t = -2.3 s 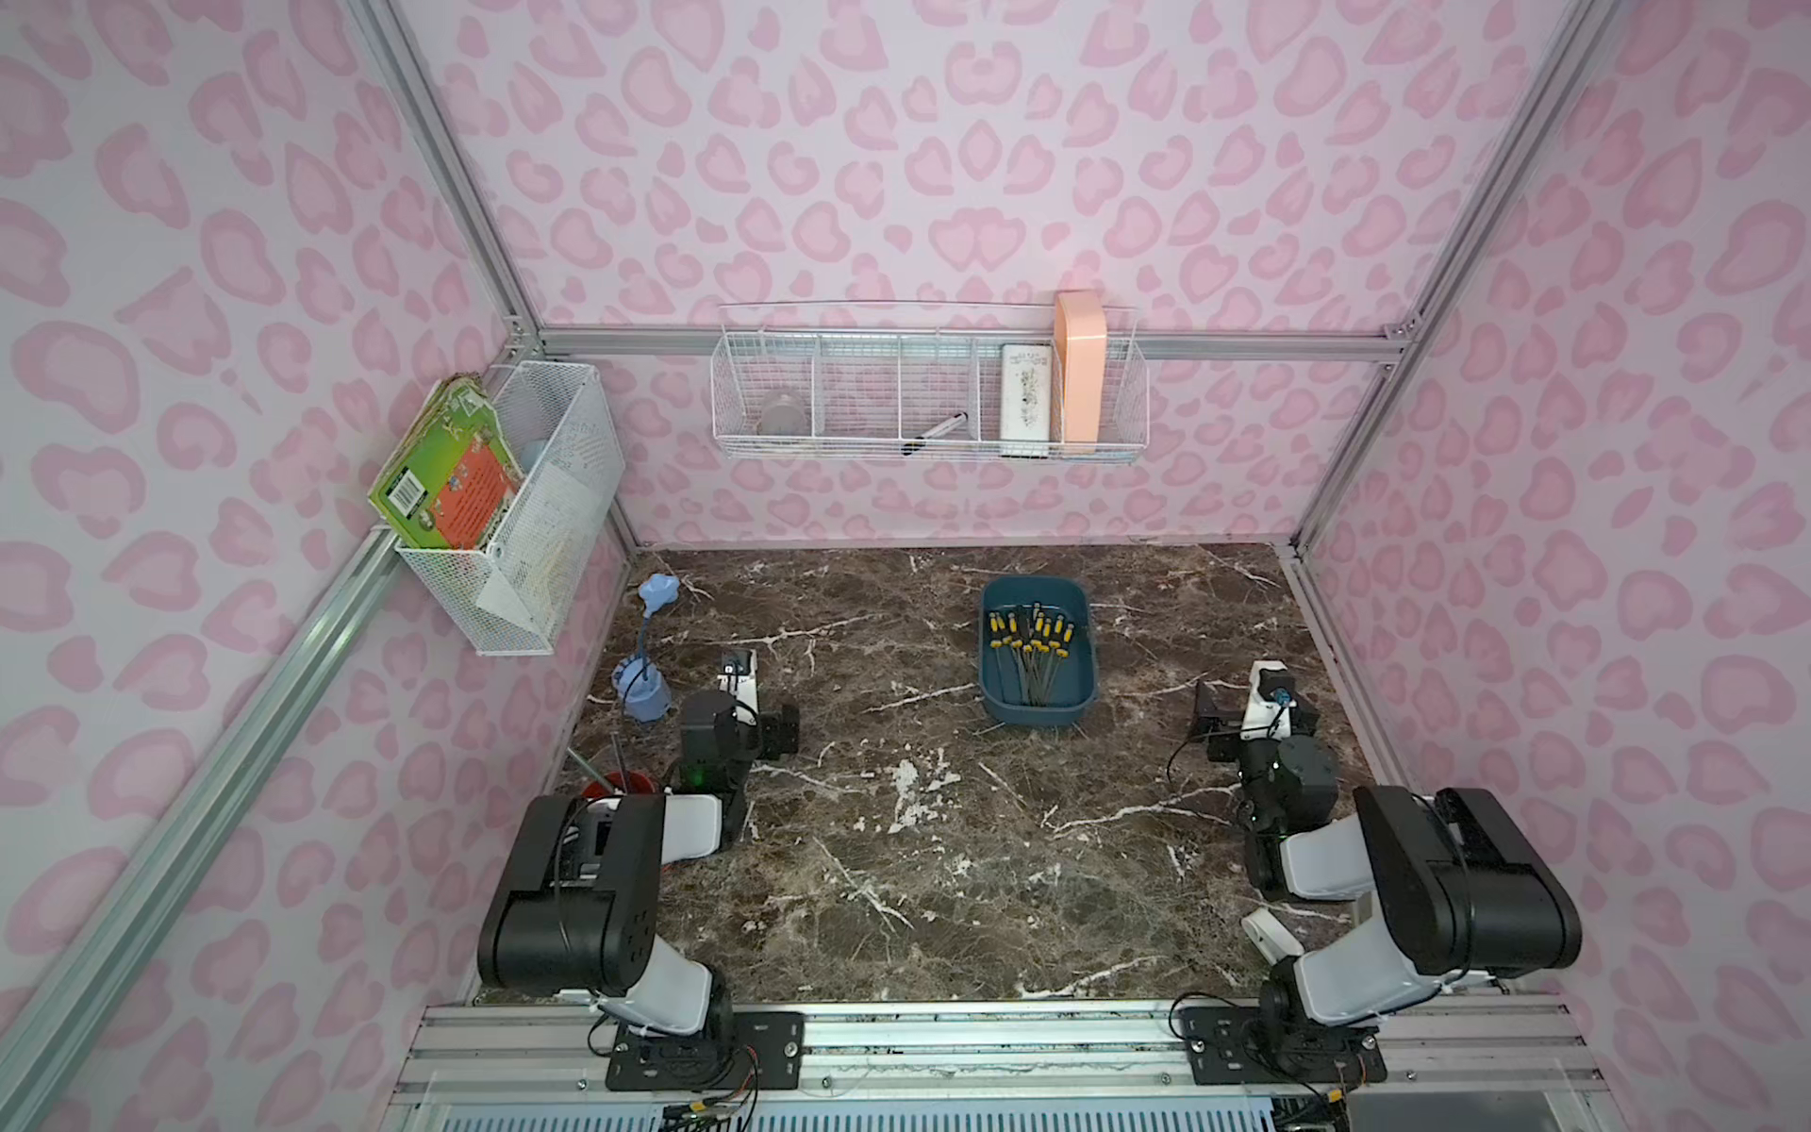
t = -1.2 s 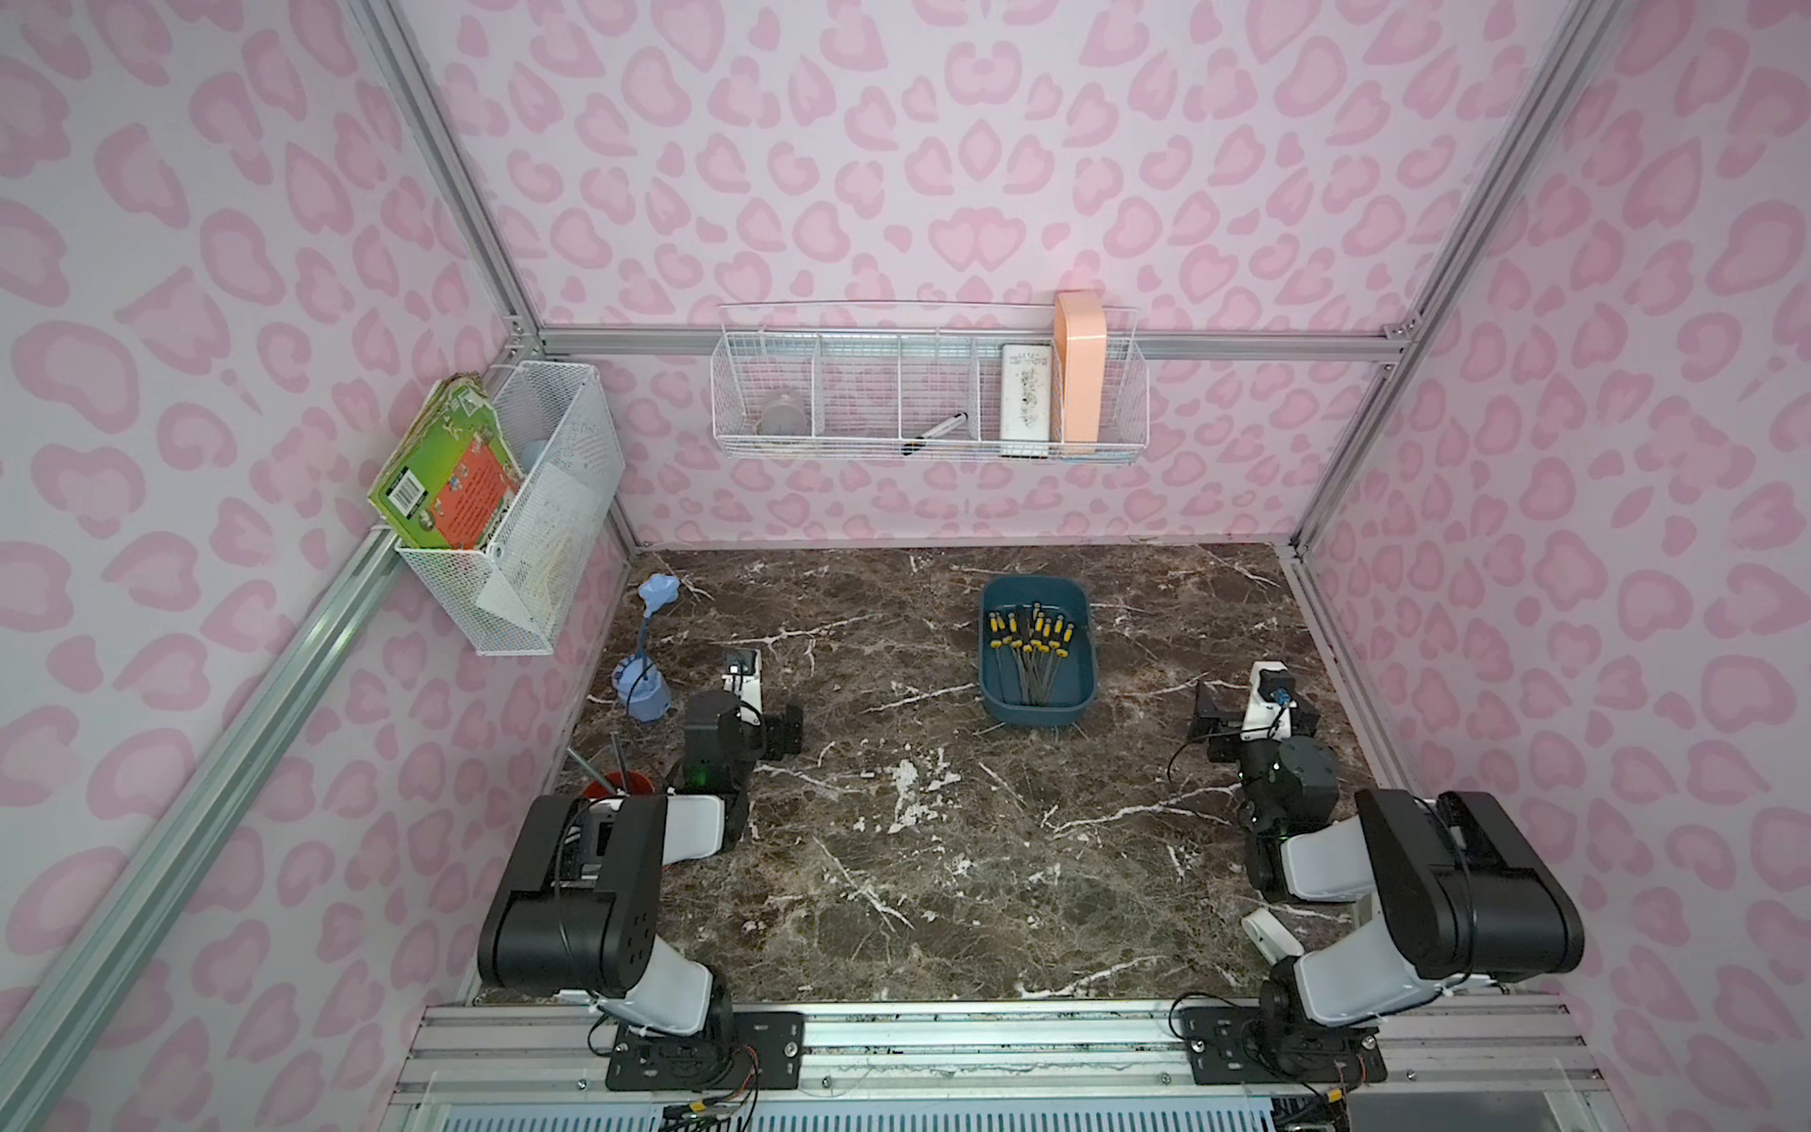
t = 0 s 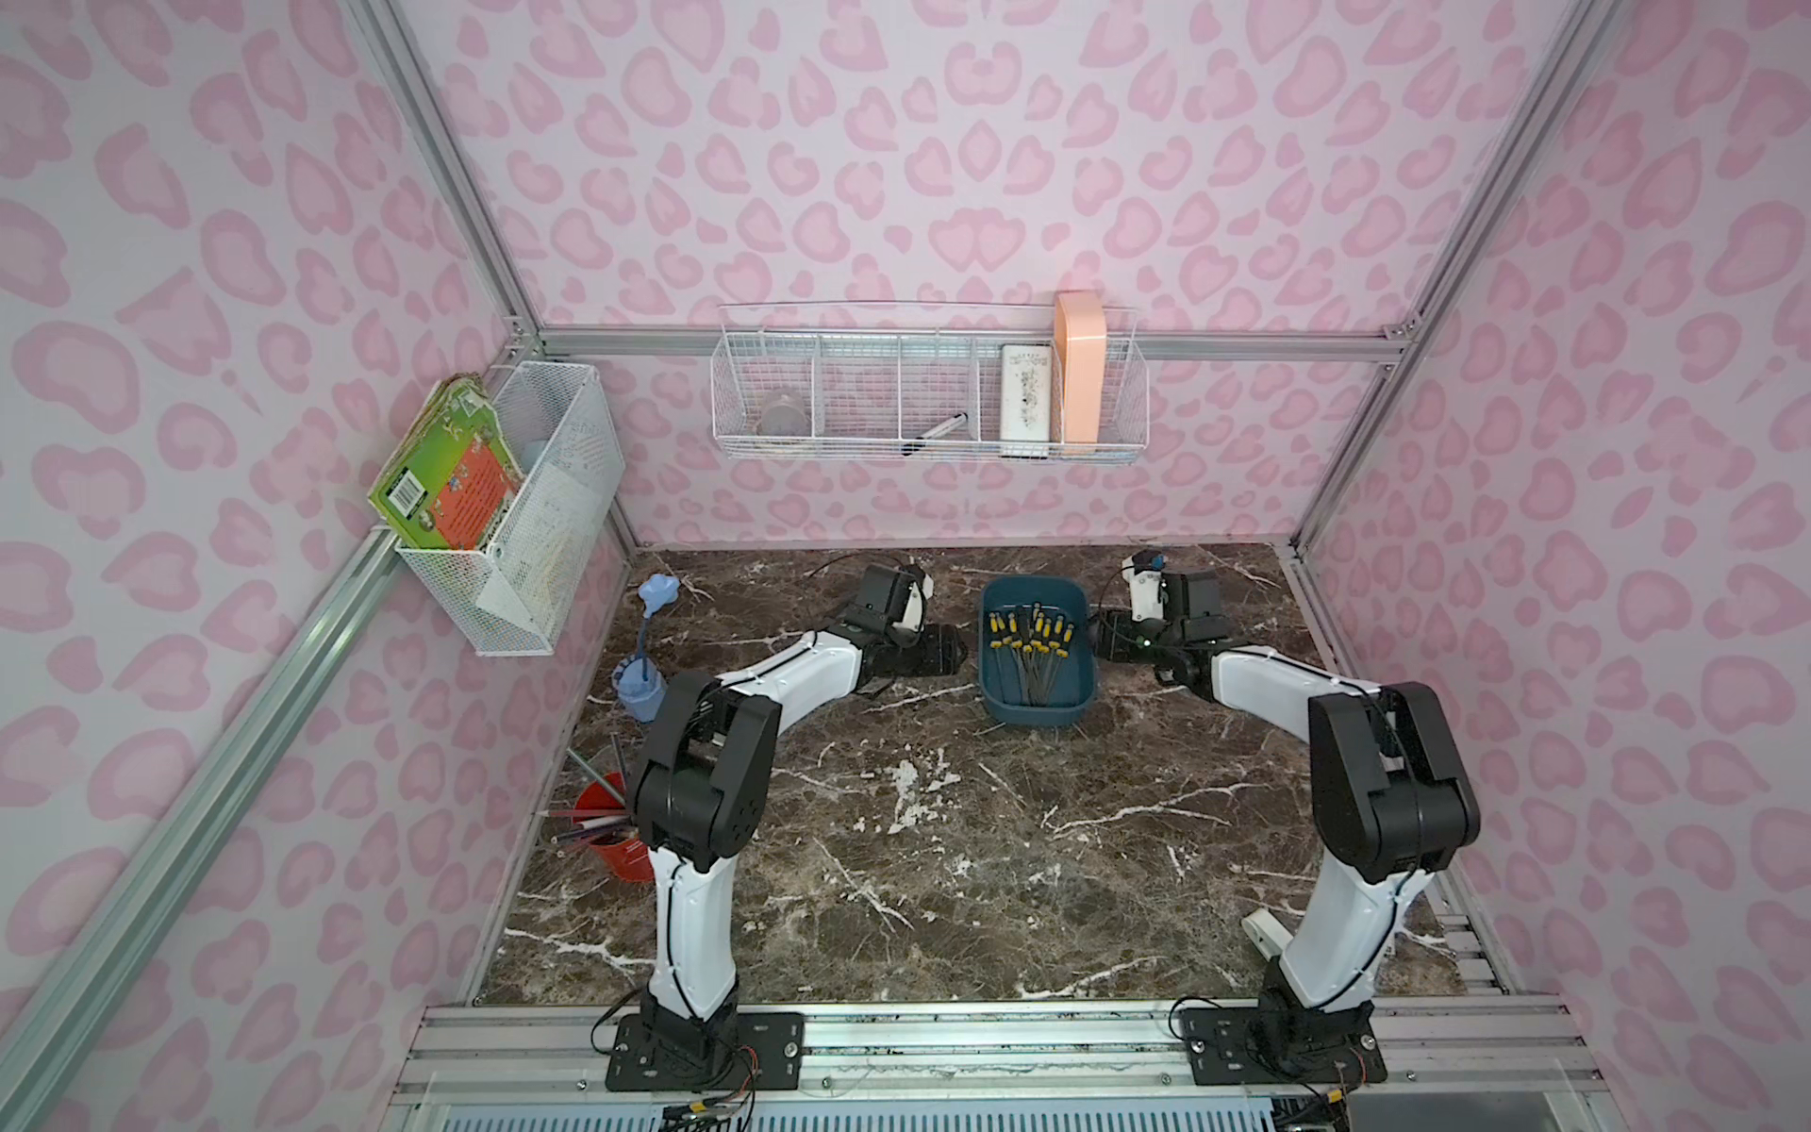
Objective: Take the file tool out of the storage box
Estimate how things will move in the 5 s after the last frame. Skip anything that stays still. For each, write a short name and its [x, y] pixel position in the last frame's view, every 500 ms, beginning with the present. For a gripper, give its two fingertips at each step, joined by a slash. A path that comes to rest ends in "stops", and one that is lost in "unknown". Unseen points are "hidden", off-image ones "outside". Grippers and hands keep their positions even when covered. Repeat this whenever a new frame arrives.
teal storage box: [1036, 648] [1036, 648] [1028, 663] [1008, 715] [990, 766] stops
file with yellow-black handle: [1036, 651] [1036, 651] [1028, 664] [1008, 714] [990, 763] stops
file with yellow-black handle: [1027, 654] [1027, 654] [1020, 667] [1000, 718] [982, 768] stops
file with yellow-black handle: [1022, 651] [1022, 651] [1014, 664] [993, 715] [973, 766] stops
robot's left gripper: [930, 655]/[968, 652] [967, 653]/[986, 652] [978, 654]/[983, 654] [941, 725]/[950, 725] [929, 771]/[936, 771] [917, 757]/[946, 761] [954, 741]/[983, 747] [981, 744]/[1000, 749] stops
robot's right gripper: [1085, 625]/[1119, 626] [1078, 640]/[1091, 640] [1076, 651]/[1080, 651] [1039, 712]/[1045, 711] [1037, 766]/[1047, 764] [1031, 745]/[1055, 739] [1043, 720]/[1064, 714] [1092, 725]/[1113, 721] stops

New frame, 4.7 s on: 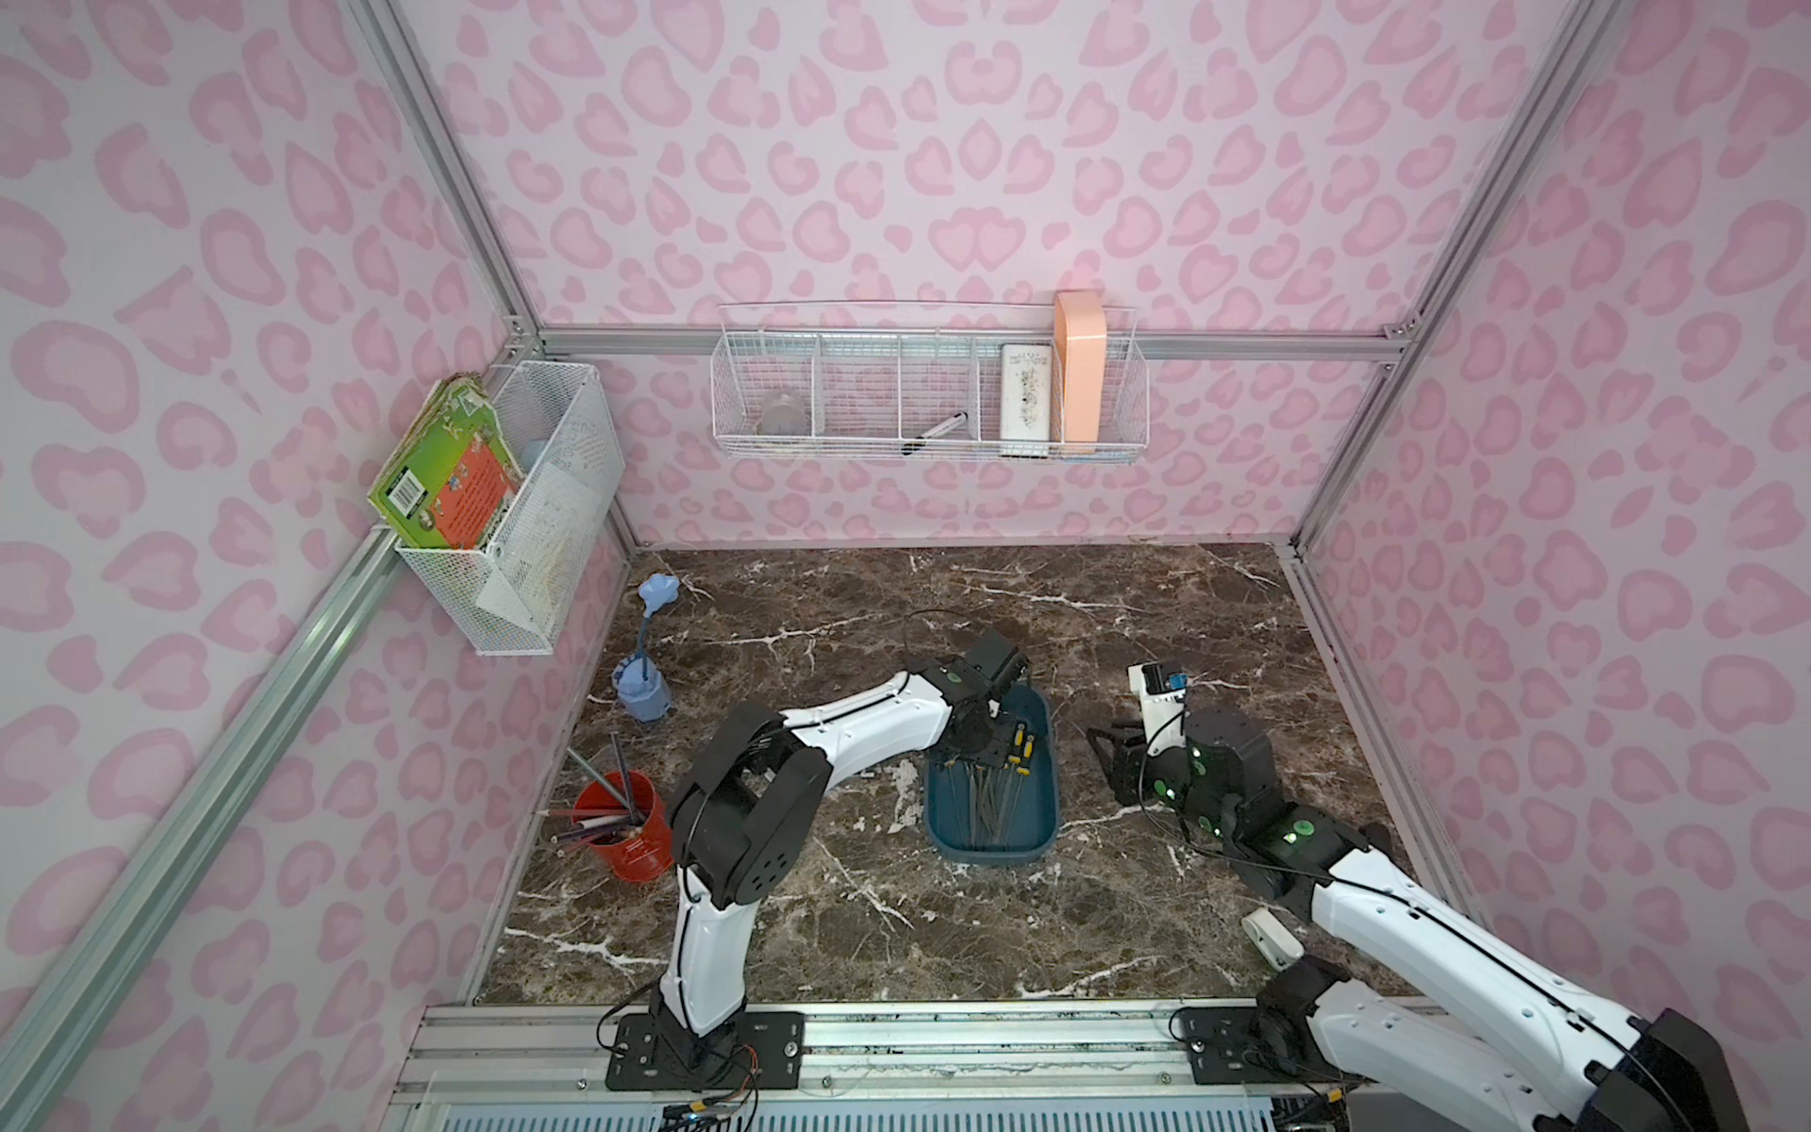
file with yellow-black handle: [990, 767] [990, 767] [994, 739] [998, 710] [1001, 693] [999, 717] [999, 722] [997, 719] [1001, 719] [1055, 686] [1088, 731]
robot's left gripper: [975, 744]/[993, 749] [978, 741]/[992, 746] [979, 747]/[990, 750] [998, 714]/[1006, 716] [1010, 635]/[1018, 638] [1002, 678]/[1008, 683] [1006, 680]/[1011, 685] [1004, 670]/[1010, 675] [997, 666]/[1016, 682] [927, 681]/[989, 697] [937, 708]/[998, 723]
robot's right gripper: [1088, 732]/[1109, 727] [1088, 734]/[1109, 728] [1087, 734]/[1109, 728] [1087, 736]/[1108, 730] [1083, 739]/[1105, 727] [1033, 787]/[1039, 764] [991, 787]/[995, 767] [982, 790]/[984, 781] [985, 781]/[985, 781] [1044, 728]/[1044, 728] [1098, 790]/[1098, 790]

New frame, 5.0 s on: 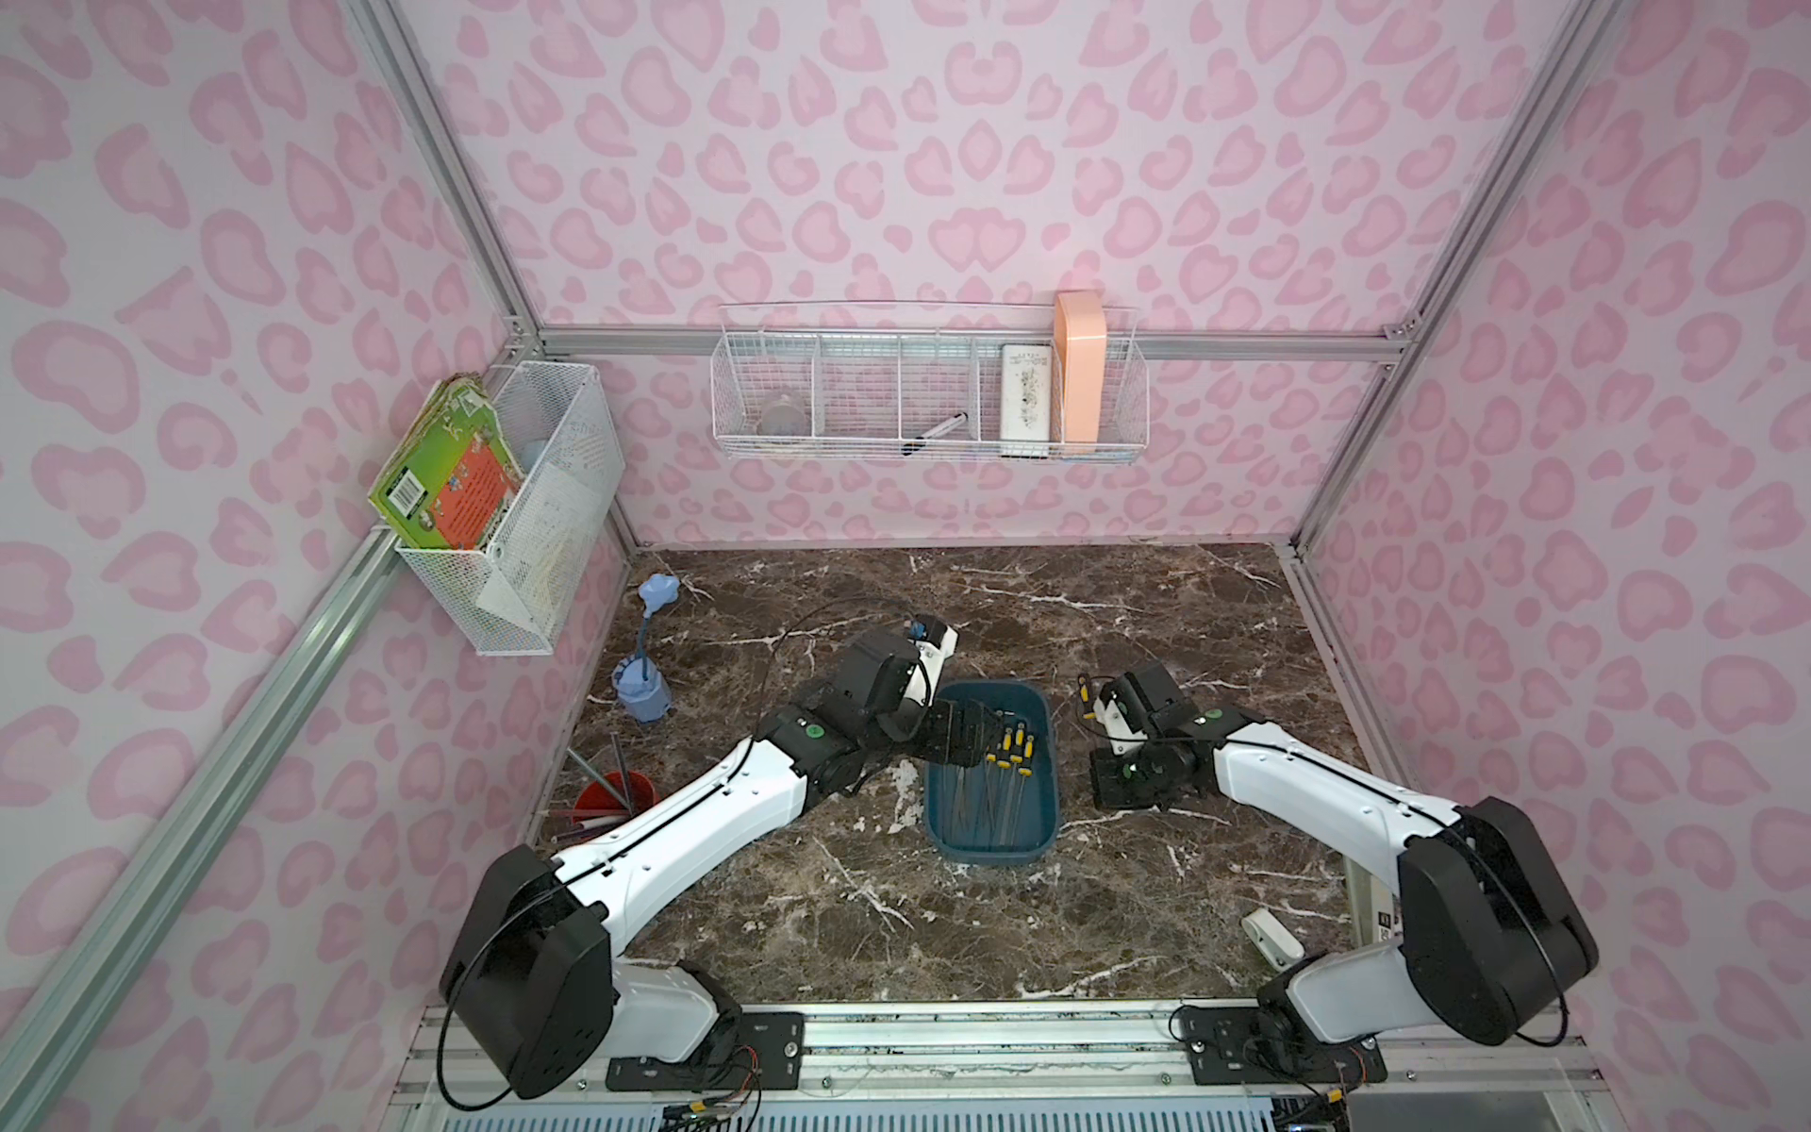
file with yellow-black handle: [1089, 736] [1078, 758] [1072, 773] stops
file with yellow-black handle: [982, 773] [982, 773] [982, 773] [982, 773] [982, 773] [982, 773] [982, 773] [982, 773] [984, 767] [994, 742] [1005, 716]
robot's left gripper: [938, 708]/[999, 723] [939, 712]/[999, 731] [941, 719]/[999, 739] [945, 723]/[1002, 743] [954, 730]/[1008, 749] [977, 732]/[1016, 745] [985, 734]/[1012, 743] [988, 736]/[1006, 742] [993, 736]/[1001, 739] [1017, 676]/[1025, 678] [1009, 652]/[1016, 655]
robot's right gripper: [1097, 793]/[1097, 793] [1084, 816]/[1084, 816] [1074, 830]/[1074, 830] [1067, 836]/[1074, 837] [1082, 813]/[1093, 814] [1102, 759]/[1111, 759] [1097, 748]/[1105, 748] [1097, 753]/[1106, 753] [1098, 754]/[1107, 754] [1093, 756]/[1103, 756] [1070, 750]/[1082, 741]

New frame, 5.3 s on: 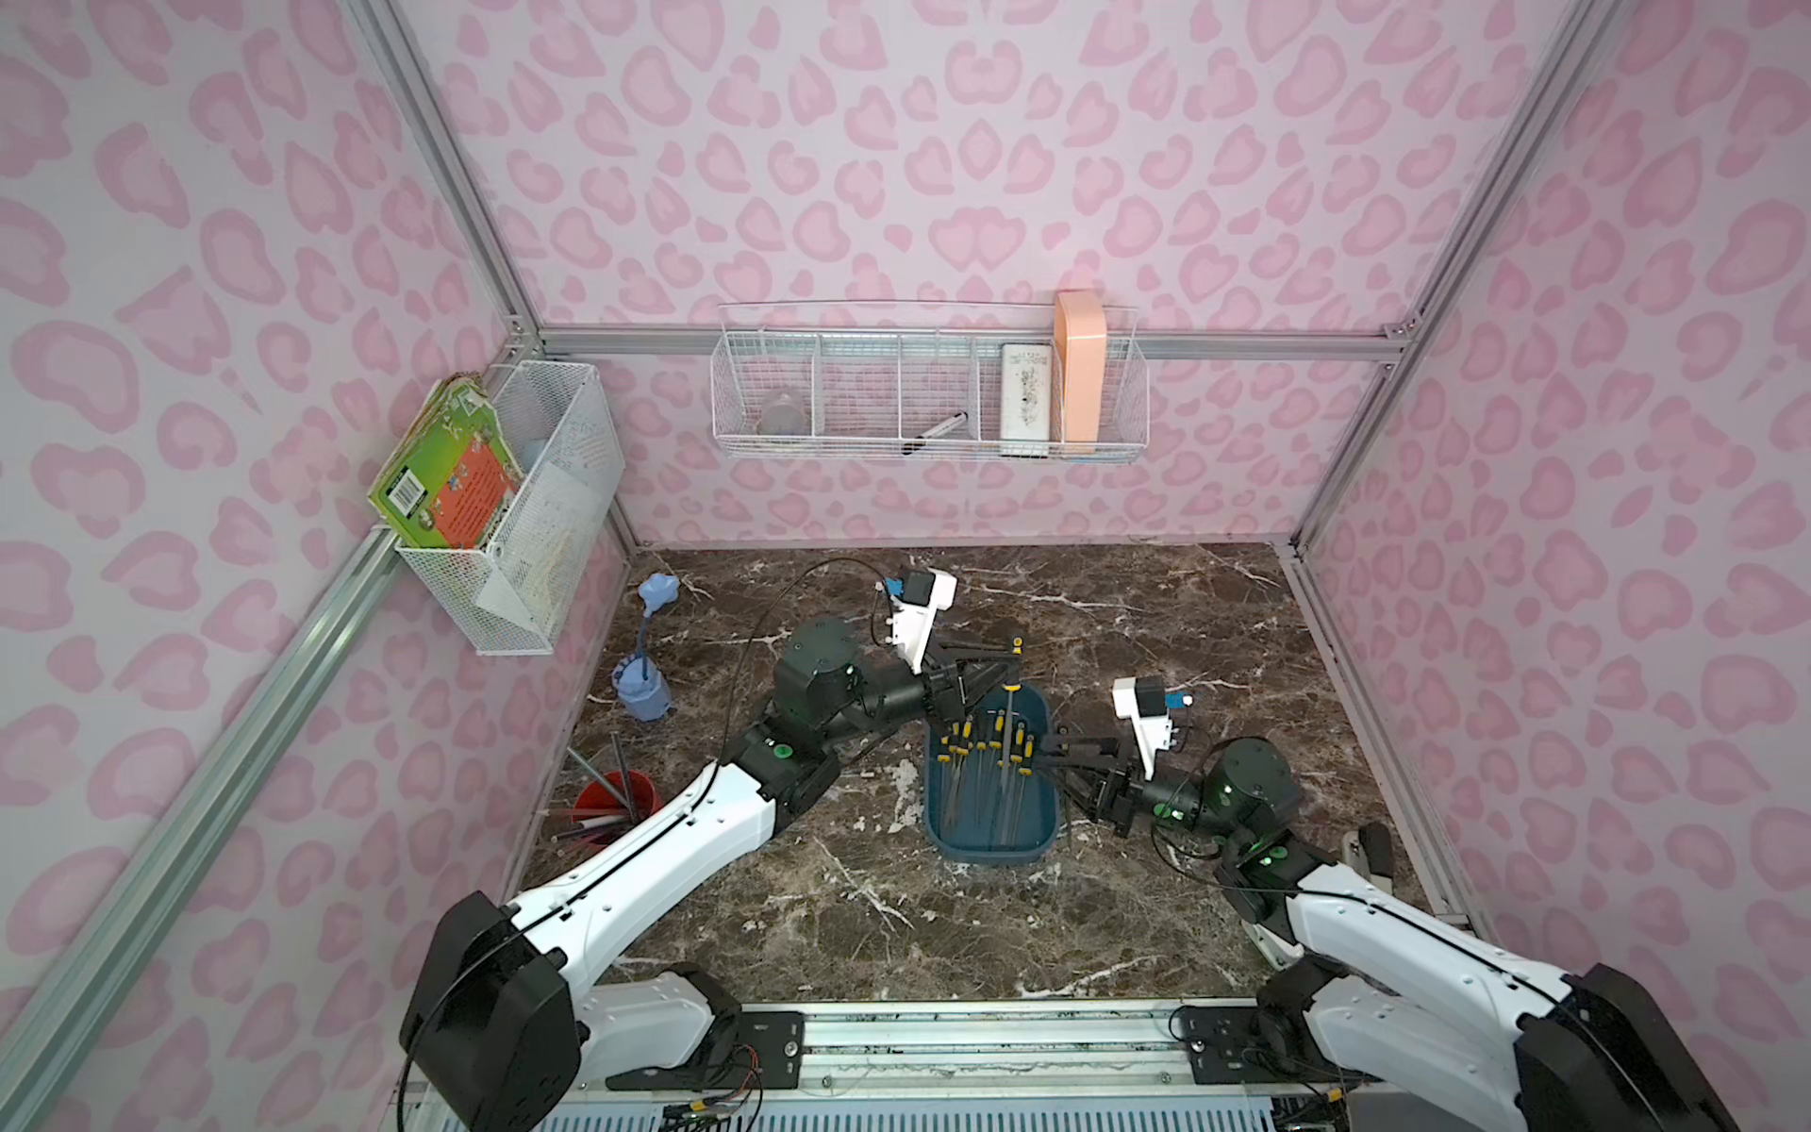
file with yellow-black handle: [1010, 702] [1010, 702] [1017, 702] [1073, 691] [1089, 748] [1086, 780] [1082, 781] [1082, 781] [1084, 781] stops
robot's left gripper: [1013, 656]/[1017, 660] [1016, 657]/[1021, 662] [1016, 659]/[1031, 673] [972, 663]/[1013, 678] [968, 705]/[1010, 715] [967, 710]/[1007, 725] [977, 718]/[1014, 734] stops
robot's right gripper: [1036, 764]/[1041, 748] [1002, 777]/[1002, 771] [1002, 775]/[1002, 775] [1054, 736]/[1054, 736] [1114, 821]/[1114, 821] [1094, 832]/[1094, 832] [1089, 842]/[1089, 842] [1085, 838]/[1085, 838] [1090, 835]/[1090, 835] [1087, 834]/[1093, 835] [1119, 798]/[1123, 798]

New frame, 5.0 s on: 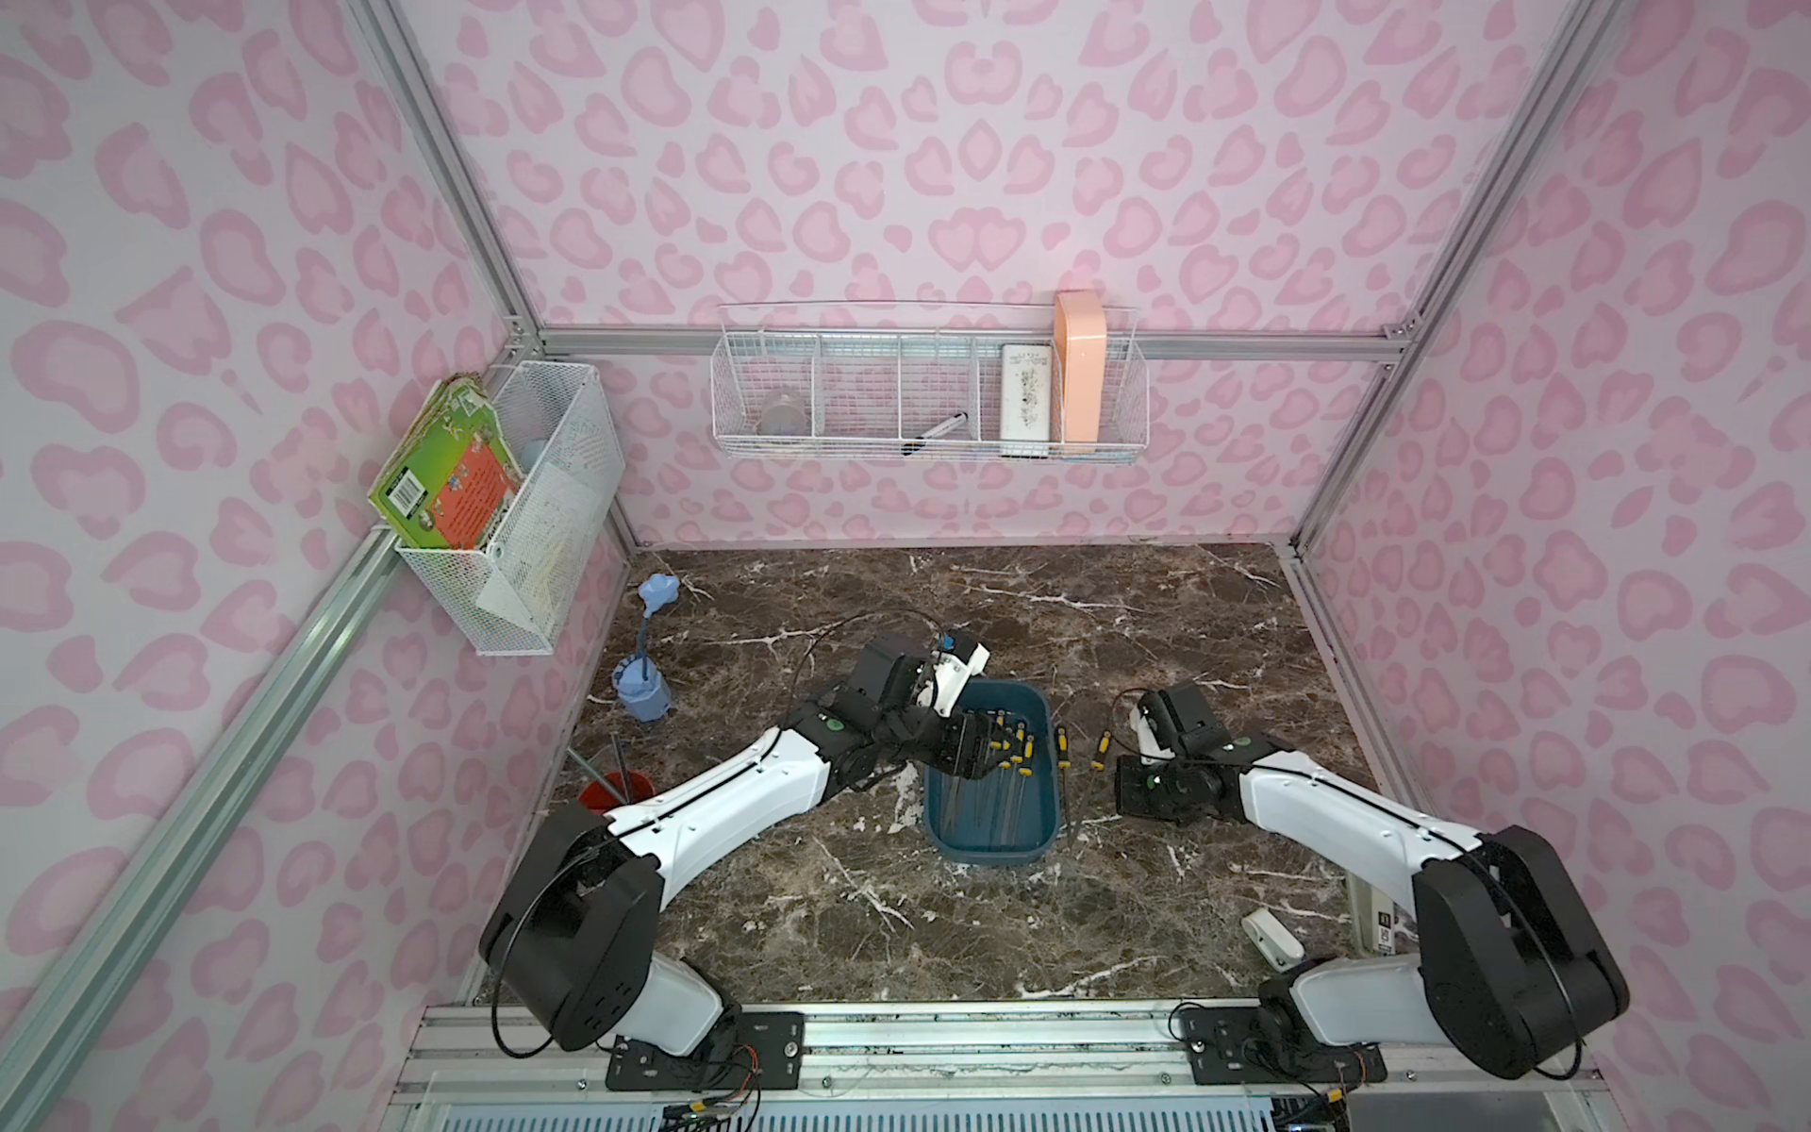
file with yellow-black handle: [973, 770] [973, 770] [973, 770] [973, 770] [973, 770] [975, 765] [986, 744] [1002, 707] stops
robot's left gripper: [980, 732]/[1018, 746] [973, 729]/[1011, 744] [965, 747]/[1004, 759] [965, 750]/[1006, 763] [955, 736]/[991, 747] [964, 739]/[978, 743] [978, 724]/[986, 727] [1012, 663]/[1019, 665] [1004, 663]/[1010, 665] [1003, 659]/[1009, 661] [981, 656]/[1014, 667]
robot's right gripper: [1119, 798]/[1123, 798] [1125, 762]/[1125, 762] [1104, 728]/[1104, 728] [1125, 724]/[1125, 724] [1138, 710]/[1138, 710] [1125, 712]/[1125, 712] [1117, 719]/[1117, 719] [1090, 718]/[1117, 713] [1020, 758]/[1031, 737] [993, 760]/[1000, 753] [999, 755]/[999, 755]

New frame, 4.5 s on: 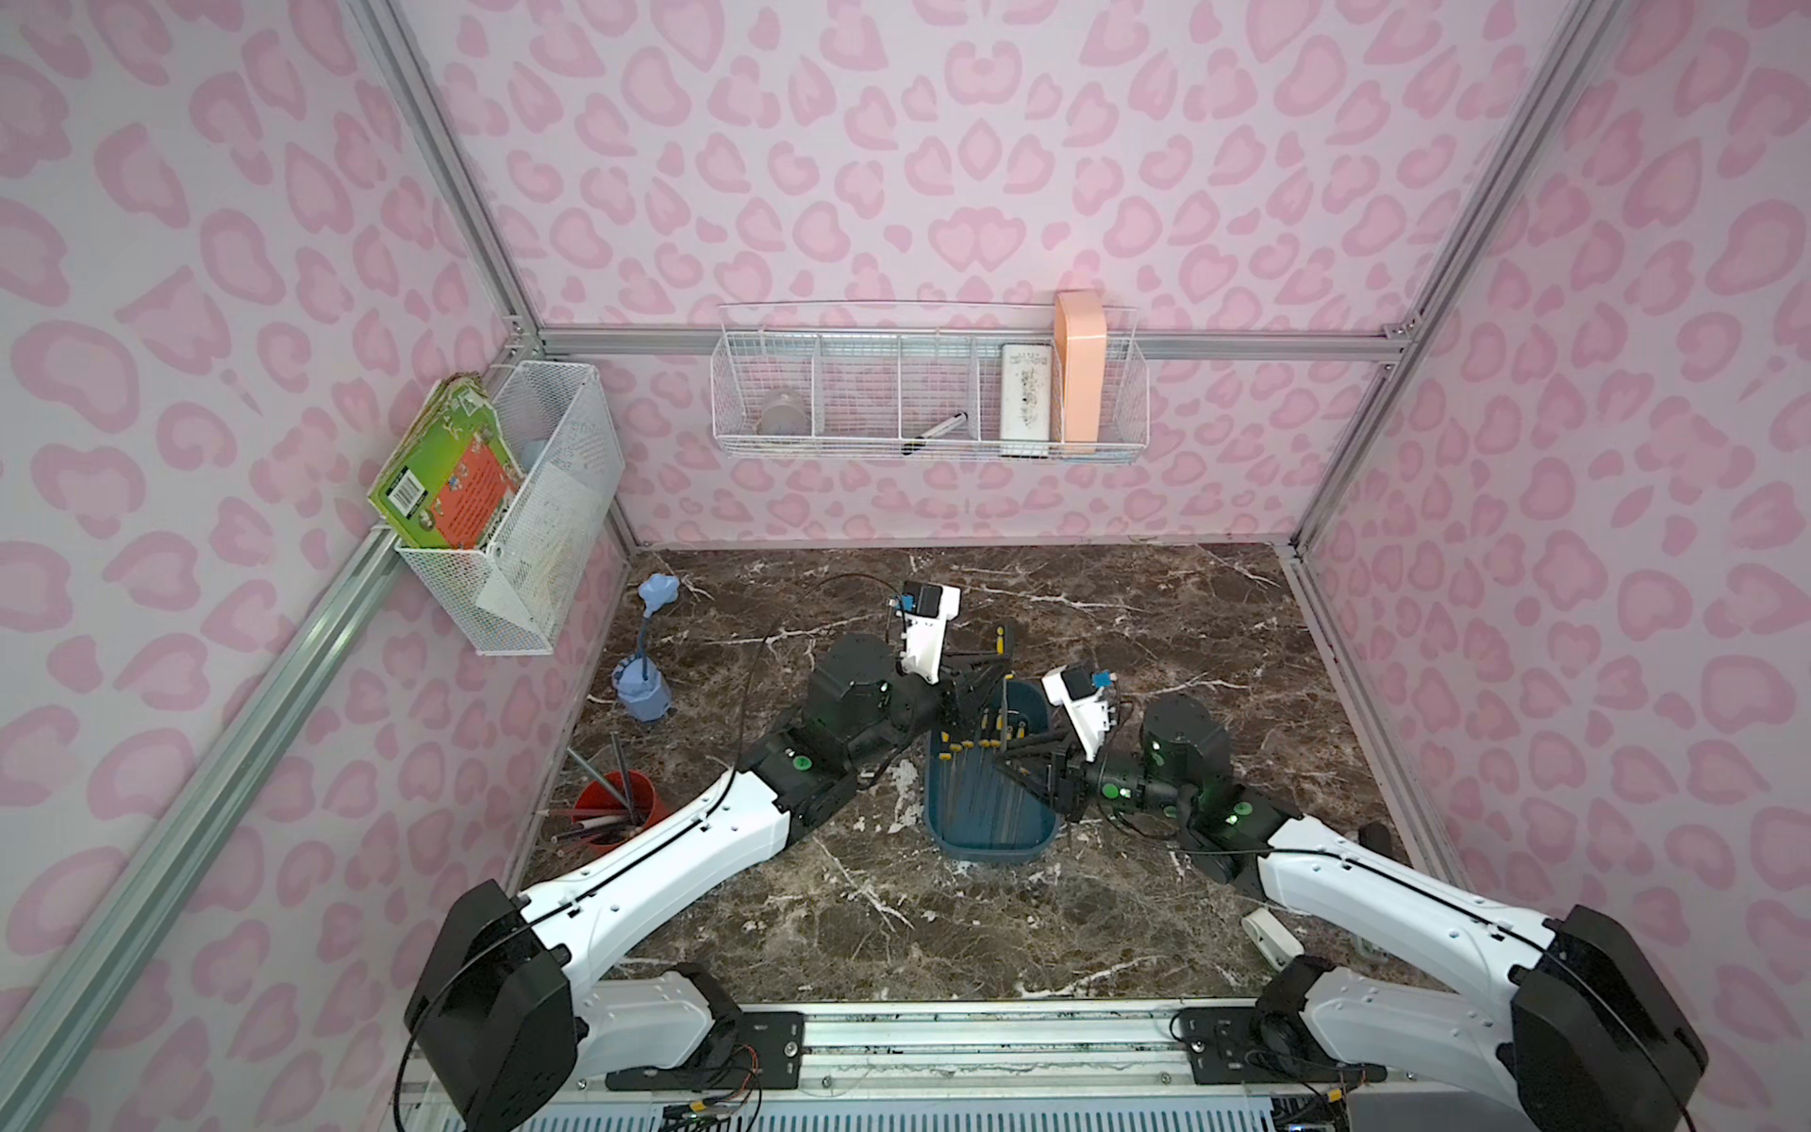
file with yellow-black handle: [1002, 696] [1002, 693] [1112, 710] [1126, 748] [1130, 775] stops
robot's left gripper: [1003, 659]/[1009, 661] [981, 656]/[1014, 667] [964, 690]/[1007, 704] [956, 711]/[998, 726] [953, 718]/[995, 733] [955, 721]/[996, 736] [955, 720]/[996, 735] [954, 719]/[994, 734] [983, 735]/[1012, 744] stops
robot's right gripper: [993, 760]/[1000, 753] [999, 755]/[999, 755] [1109, 768]/[1109, 768] [1145, 826]/[1145, 826] [1139, 832]/[1139, 832] [1137, 833]/[1137, 833] [1139, 833]/[1140, 833] [1142, 829]/[1150, 829] [1132, 725]/[1154, 725] [1151, 800]/[1152, 801] [1151, 810]/[1151, 810]

